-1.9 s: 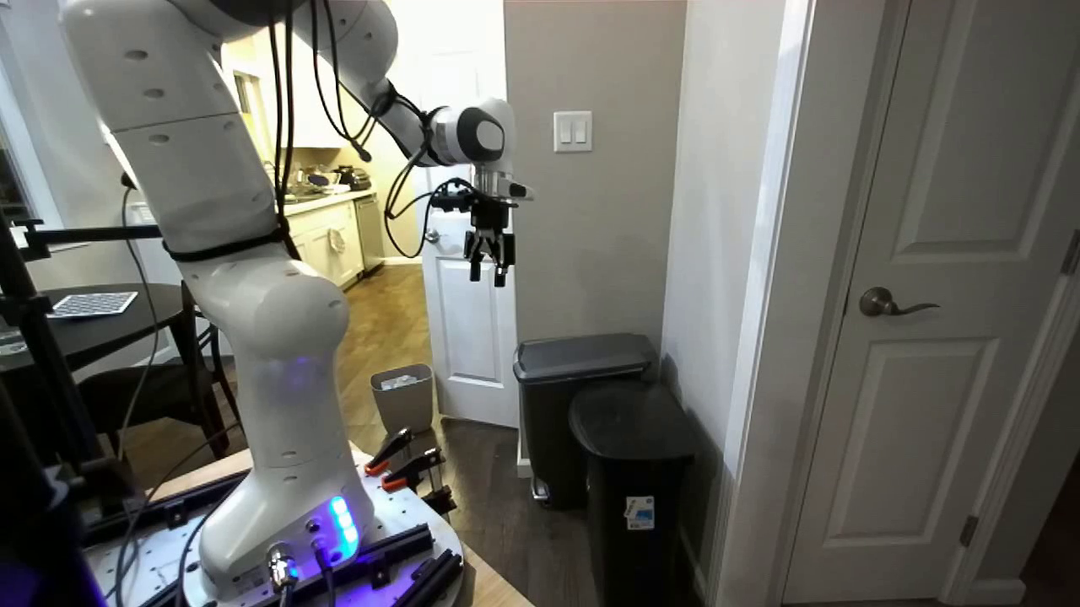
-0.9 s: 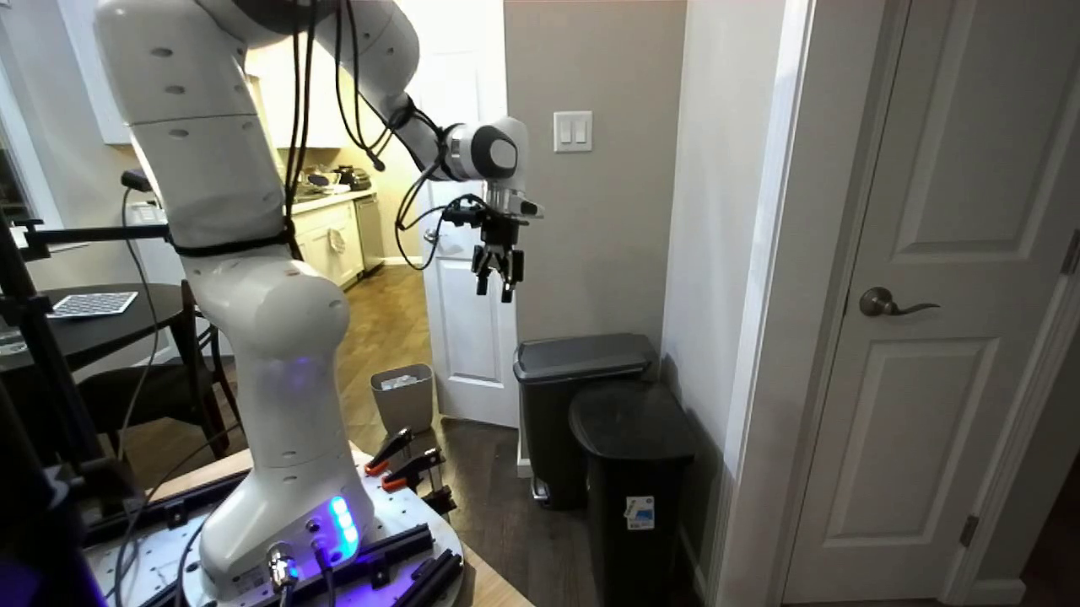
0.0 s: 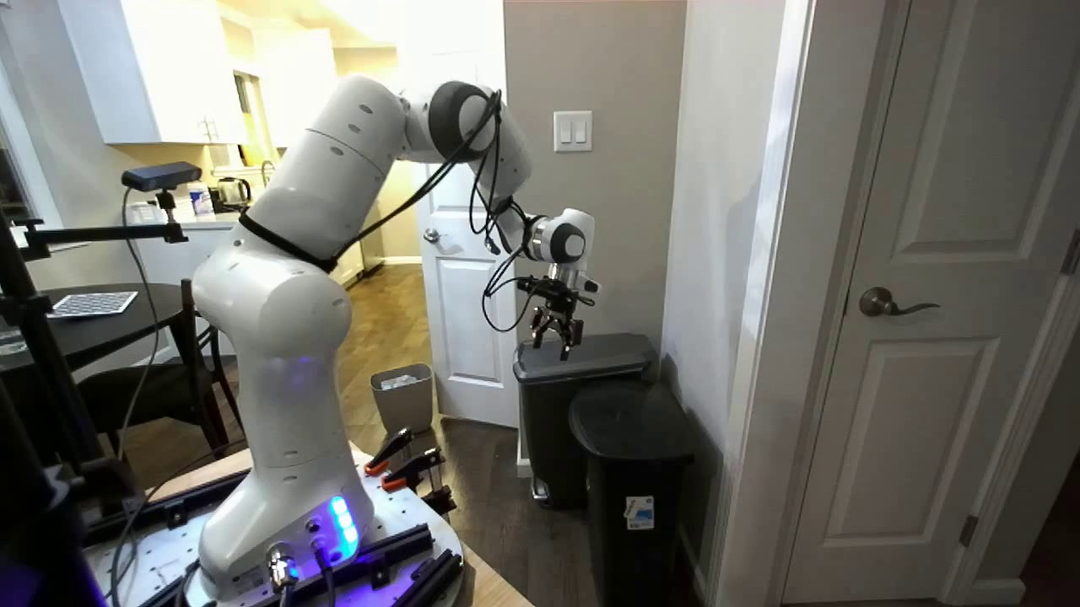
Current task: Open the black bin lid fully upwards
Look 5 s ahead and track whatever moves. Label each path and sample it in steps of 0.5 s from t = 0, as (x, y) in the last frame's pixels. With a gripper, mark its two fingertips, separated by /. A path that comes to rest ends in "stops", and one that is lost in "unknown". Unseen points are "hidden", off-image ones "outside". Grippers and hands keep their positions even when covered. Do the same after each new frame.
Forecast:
gripper: (563, 361)/(538, 350) (560, 363)/(536, 353) (561, 363)/(536, 353) (568, 361)/(543, 351) (579, 372)/(553, 362) (592, 393)/(564, 389) (593, 392)/(565, 388) (593, 392)/(565, 388) (581, 391)/(555, 394) (568, 396)/(545, 407) (564, 401)/(546, 420)

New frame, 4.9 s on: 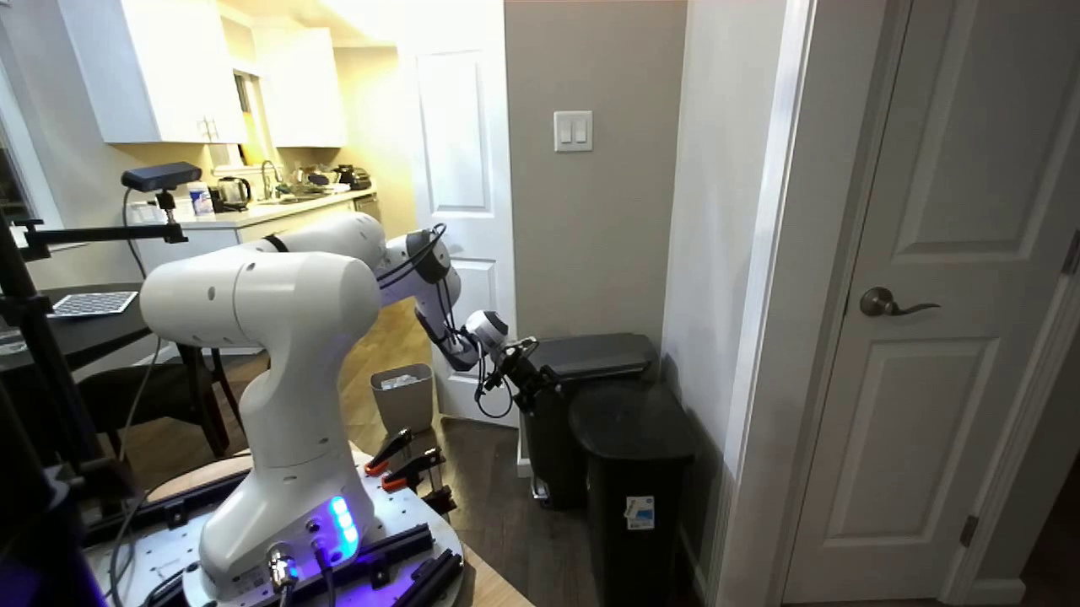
black bin lid: (631, 420) (631, 420) (631, 420) (632, 420) (638, 420) (650, 417) (656, 415) (660, 410) (668, 401) (676, 393) (685, 387)
gripper: (564, 400)/(545, 419) (569, 403)/(550, 424) (569, 403)/(551, 424) (583, 398)/(567, 418) (593, 405)/(575, 422) (607, 397)/(591, 416) (613, 379)/(599, 400) (623, 373)/(609, 393) (640, 353)/(626, 371) (652, 341)/(638, 358) (667, 337)/(652, 350)

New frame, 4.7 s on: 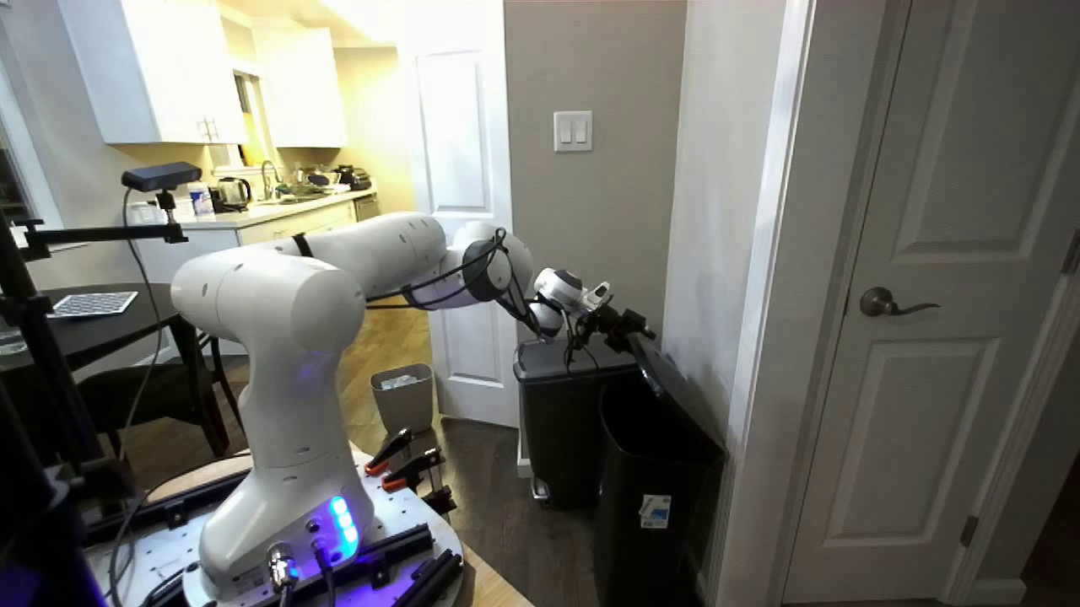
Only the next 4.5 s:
black bin lid: (678, 391) (688, 385) (689, 384) (690, 383) (689, 379) (688, 374) (689, 374) (695, 374) stops
gripper: (655, 339)/(642, 355) (673, 335)/(658, 347) (682, 330)/(666, 342) (681, 330)/(665, 341) (684, 324)/(669, 335) (700, 308)/(680, 315) (702, 310)/(680, 314) (712, 309)/(689, 309) (719, 303)/(696, 300) (721, 301)/(698, 297)

